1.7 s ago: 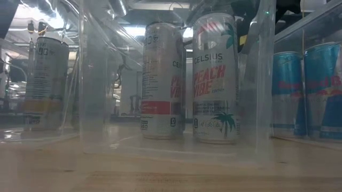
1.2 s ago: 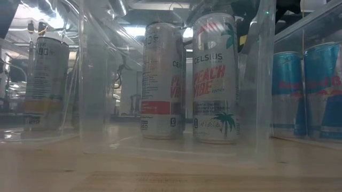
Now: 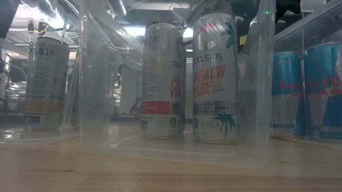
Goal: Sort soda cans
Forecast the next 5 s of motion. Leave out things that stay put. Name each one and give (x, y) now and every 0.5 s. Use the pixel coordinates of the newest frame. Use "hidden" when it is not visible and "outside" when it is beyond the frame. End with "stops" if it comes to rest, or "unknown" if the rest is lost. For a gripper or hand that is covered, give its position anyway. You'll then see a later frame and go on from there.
white and yellow Celsius can: (46, 84) (46, 84) (46, 84) (46, 84) (46, 84) (46, 84) (46, 84) (46, 84) (46, 84) (48, 84) (37, 83)
white and pink Celsius can: hidden hidden hidden hidden hidden hidden hidden hidden (58, 4) (15, 26) (1, 64)
clear plastic bin: (45, 69) (45, 69) (45, 69) (45, 69) (45, 69) (45, 69) (45, 69) (45, 69) (45, 69) (45, 69) (37, 71)

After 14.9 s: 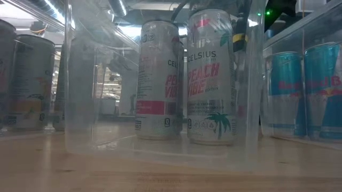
clear plastic bin: (164, 77) (164, 77) (163, 77) (160, 77) (159, 77) (159, 77) (154, 77) stops

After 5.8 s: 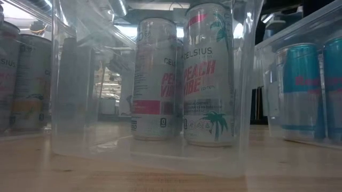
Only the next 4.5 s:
clear plastic bin: (153, 77) (153, 77) (153, 77) (153, 77) (153, 77) (165, 78) (194, 78) (211, 79) stops
white and pink Celsius can: (154, 79) (154, 79) (154, 79) (154, 79) (154, 79) (157, 79) (163, 77) (166, 76) stops
white and pink Celsius can: (208, 75) (208, 75) (208, 75) (208, 75) (208, 75) (212, 75) (222, 75) (227, 75) stops
clear bin of Red Bull cans: (312, 80) (312, 80) (305, 76) stops

